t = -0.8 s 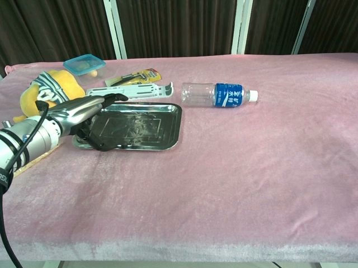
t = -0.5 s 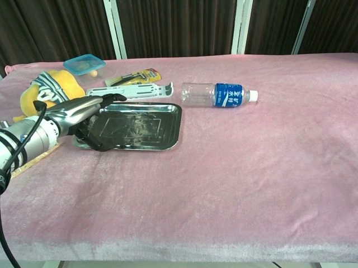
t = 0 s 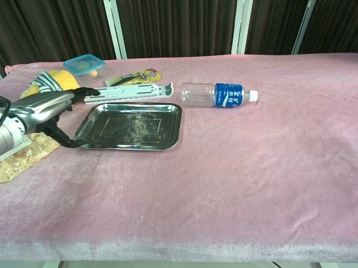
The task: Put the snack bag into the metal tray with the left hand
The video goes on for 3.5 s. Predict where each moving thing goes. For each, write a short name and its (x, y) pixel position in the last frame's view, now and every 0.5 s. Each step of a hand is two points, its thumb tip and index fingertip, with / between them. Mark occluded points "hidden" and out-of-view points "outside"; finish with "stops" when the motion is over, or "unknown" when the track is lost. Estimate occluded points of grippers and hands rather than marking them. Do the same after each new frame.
clear yellowish snack bag: (23, 154) (23, 154) (20, 151) (13, 152) (60, 97) (111, 115) (152, 129) (152, 129)
left robot hand: (86, 142)/(100, 93) (48, 156)/(61, 110) (32, 160)/(44, 123) (28, 143)/(31, 132) (76, 80)/(79, 67) (106, 94)/(109, 61) (111, 109)/(116, 59) (34, 121)/(49, 69)

